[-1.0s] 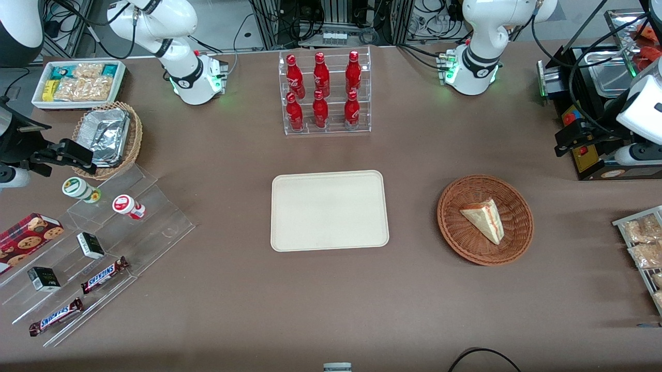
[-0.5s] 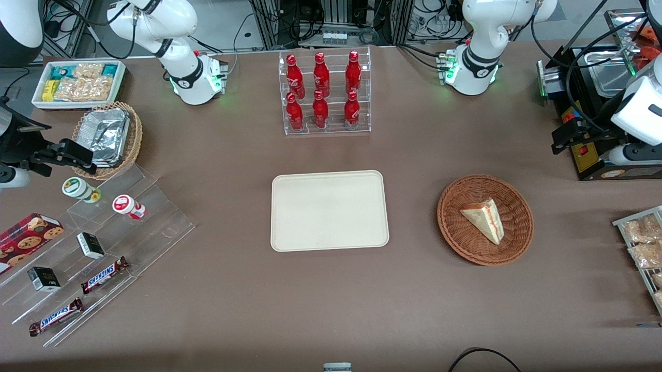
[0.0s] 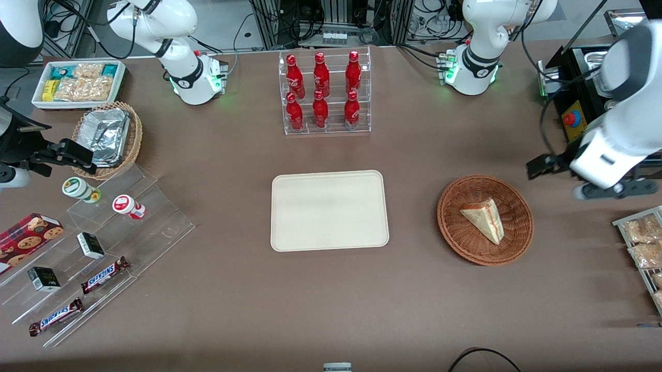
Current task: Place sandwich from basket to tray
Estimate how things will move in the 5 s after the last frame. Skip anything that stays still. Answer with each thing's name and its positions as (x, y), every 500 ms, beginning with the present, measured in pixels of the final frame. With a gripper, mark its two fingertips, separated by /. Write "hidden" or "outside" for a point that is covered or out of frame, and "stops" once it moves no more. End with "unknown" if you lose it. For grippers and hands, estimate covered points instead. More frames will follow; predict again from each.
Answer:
triangular sandwich: (484, 219) (484, 219) (484, 219) (484, 219) (485, 221) (488, 220) (472, 209) (406, 205) (371, 206) (348, 207) (328, 208)
gripper: (530, 176)/(569, 173) (497, 208)/(523, 194) (486, 215)/(507, 198) (479, 216)/(500, 200) (478, 217)/(490, 208) (484, 213)/(490, 209) (474, 199)/(480, 196) (402, 186)/(409, 185) (340, 182)/(346, 182) (328, 191)/(334, 191) (325, 196)/(330, 196)

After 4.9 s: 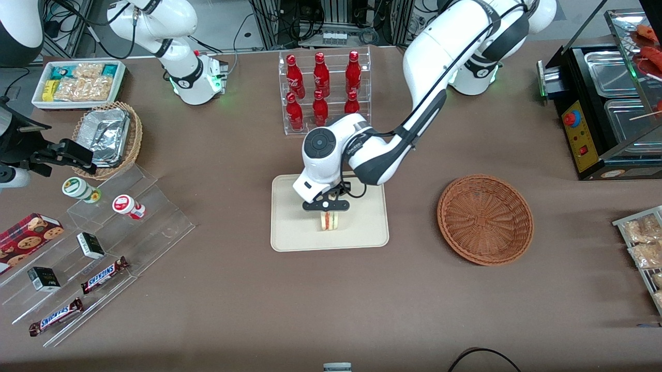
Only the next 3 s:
gripper: (327, 197)/(332, 197) (324, 194)/(329, 194) (320, 195)/(333, 194) (311, 189)/(340, 187) (359, 183)/(396, 176) (438, 169)/(479, 166) (508, 150)/(553, 150)

